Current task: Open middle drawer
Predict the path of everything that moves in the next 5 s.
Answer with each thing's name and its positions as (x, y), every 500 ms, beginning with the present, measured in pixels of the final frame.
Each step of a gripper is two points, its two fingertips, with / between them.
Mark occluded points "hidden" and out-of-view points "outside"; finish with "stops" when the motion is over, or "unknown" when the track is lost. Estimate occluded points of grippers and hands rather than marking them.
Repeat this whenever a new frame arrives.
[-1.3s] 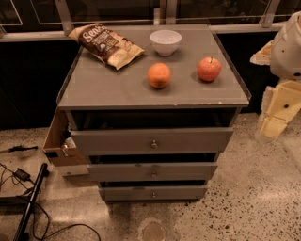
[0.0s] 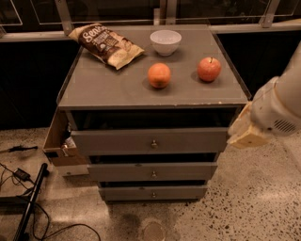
robot gripper: (229, 133)/(228, 142) (219, 150)/(219, 157) (209, 167)/(209, 171) (202, 173)/(203, 178) (197, 175)/(197, 179) (191, 179)/(191, 183) (190, 183)/(190, 187) (189, 183)/(189, 187) (192, 172)/(185, 198) (196, 162)/(185, 202) (193, 156)/(182, 200)

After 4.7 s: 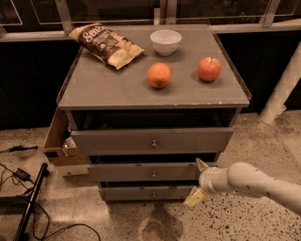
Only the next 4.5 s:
grey middle drawer: (153, 169) (153, 169) (153, 169) (153, 169) (153, 169) (153, 170) (153, 171) (152, 175) (152, 178) (152, 181)
robot gripper: (197, 159)/(184, 204) (192, 155)/(180, 199) (186, 154)/(176, 195) (184, 155)/(174, 193) (182, 155)/(173, 192) (183, 156)/(173, 194) (183, 158)/(174, 196) (186, 164)/(180, 202) (191, 170)/(186, 208) (196, 176)/(191, 214)

